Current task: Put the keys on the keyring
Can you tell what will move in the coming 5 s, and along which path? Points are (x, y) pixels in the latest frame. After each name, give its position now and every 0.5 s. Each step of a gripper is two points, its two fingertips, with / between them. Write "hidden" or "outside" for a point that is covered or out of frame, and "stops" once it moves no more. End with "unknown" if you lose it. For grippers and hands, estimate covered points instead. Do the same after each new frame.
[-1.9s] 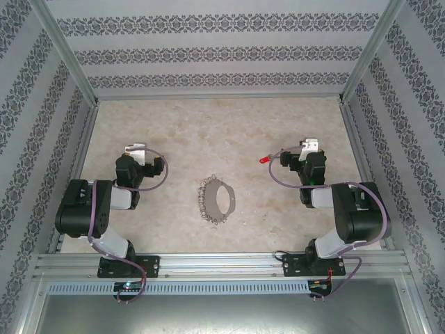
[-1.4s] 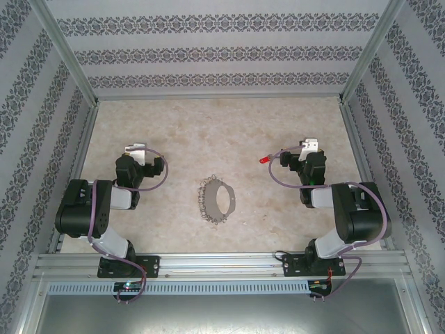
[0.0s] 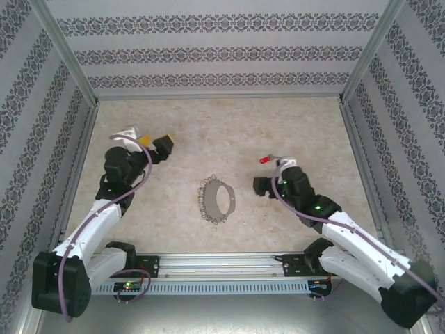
metal plate with keyrings: (217, 200) (217, 200) (217, 200) (217, 200) (217, 200) (217, 199) (218, 199) (220, 190) (222, 195) (222, 212) (224, 212)
robot's left gripper: (150, 136)/(169, 135) (186, 178)/(206, 180) (182, 187)/(201, 188) (181, 185)/(200, 186) (180, 186)/(199, 188) (179, 188)/(198, 190) (179, 189)/(198, 191) (180, 183)/(197, 188) (187, 167)/(197, 179) (207, 190)/(210, 205) (218, 199)/(220, 208)
robot's right gripper: (258, 178)/(282, 177) (234, 192)/(253, 186) (222, 185)/(234, 181) (221, 184)/(227, 182) (220, 184)/(225, 182) (220, 182)/(224, 181) (221, 180)/(221, 180) (224, 177)/(224, 177) (222, 184)/(222, 184) (225, 200)/(225, 200) (225, 204)/(225, 204)

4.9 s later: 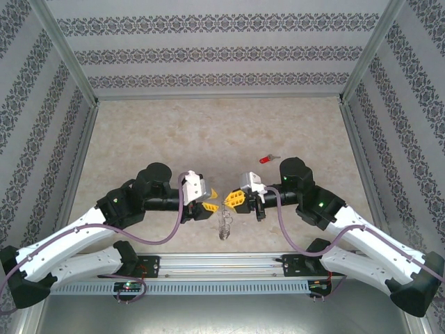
metal plate with keyrings: (225, 214) (222, 202) (222, 204) (222, 206) (221, 210) (222, 212) (221, 211) (219, 209) (218, 212) (218, 215) (221, 218)
robot's left gripper: (217, 197)/(219, 208) (222, 203)/(223, 210) (222, 201)/(223, 206) (223, 203)/(223, 203) (219, 203)/(219, 203) (218, 203)/(218, 203) (218, 200)/(219, 205) (218, 204)/(218, 204) (217, 205)/(217, 206) (220, 213)/(220, 213) (220, 213)/(220, 213)
robot's right gripper: (225, 204)/(225, 204) (225, 203)/(225, 203) (224, 205)/(224, 205) (225, 205)/(225, 205) (224, 208)/(224, 203) (223, 206)/(223, 202) (223, 203)/(223, 203) (220, 205)/(220, 205) (223, 213)/(223, 204) (223, 214)/(223, 210) (222, 214)/(222, 214)

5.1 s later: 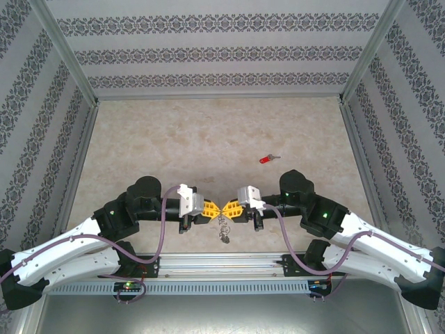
robot's right gripper: (222, 214)/(222, 214) (223, 210)/(223, 210) (224, 212)/(224, 210) (230, 211)/(231, 201) (232, 196)/(234, 187) (231, 196)/(233, 187) (234, 186)/(240, 173) (235, 189)/(240, 177) (239, 180)/(247, 170) (238, 183)/(245, 172) (238, 168)/(246, 162)

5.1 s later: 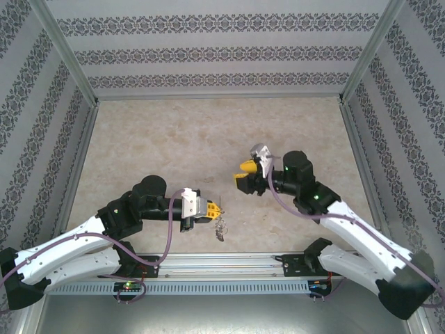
metal plate with keyrings: (220, 220) (222, 220) (225, 219) (225, 218) (225, 212) (228, 188) (236, 176) (237, 170) (235, 164) (222, 160) (216, 192)
robot's left gripper: (220, 213)/(220, 213) (221, 213)/(221, 213) (223, 212)/(223, 213) (224, 212)/(224, 212) (225, 205)/(225, 213) (216, 175)/(224, 196) (232, 176)/(238, 193) (234, 166)/(241, 180) (236, 163)/(236, 164) (217, 157)/(218, 158) (216, 188)/(216, 189)
robot's right gripper: (234, 175)/(241, 167) (233, 200)/(235, 188) (230, 212)/(230, 200) (228, 215)/(228, 207) (227, 209)/(227, 209) (232, 178)/(232, 178) (238, 162)/(238, 162) (239, 160)/(239, 160) (240, 164)/(240, 164) (240, 174)/(248, 168) (240, 190)/(248, 175)

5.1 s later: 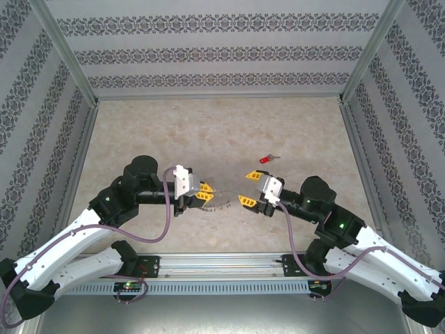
metal plate with keyrings: (216, 200) (211, 216) (211, 221) (211, 225) (211, 225) (211, 225) (211, 225) (212, 224) (213, 223) (216, 220) (220, 217)
robot's left gripper: (213, 194)/(213, 196) (211, 208)/(211, 210) (212, 214)/(212, 216) (213, 215)/(213, 216) (213, 216)/(213, 217) (213, 215)/(213, 217) (213, 215)/(213, 217) (214, 215)/(213, 216) (215, 209)/(214, 215) (211, 196)/(210, 208) (217, 202)/(217, 212)
robot's right gripper: (239, 195)/(245, 178) (227, 219)/(226, 206) (229, 218)/(228, 207) (222, 216)/(222, 207) (219, 215)/(219, 210) (219, 216)/(219, 211) (219, 214)/(219, 214) (219, 213)/(219, 213) (221, 211)/(221, 211) (222, 209)/(222, 209) (224, 202)/(224, 202)

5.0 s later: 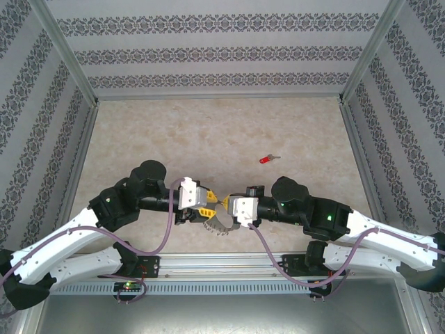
robot's left gripper: (217, 202)/(217, 212) (220, 202)/(220, 210) (221, 199)/(222, 204) (221, 201)/(221, 201) (218, 203)/(218, 203) (217, 211)/(217, 211) stops
robot's right gripper: (224, 202)/(224, 202) (224, 203)/(224, 203) (223, 202)/(223, 202) (222, 201)/(222, 201) (230, 204)/(231, 196) (230, 215)/(230, 209) (224, 215)/(224, 211) (222, 214)/(222, 214) (223, 214)/(223, 214) (225, 213)/(225, 212) (233, 210)/(234, 203)

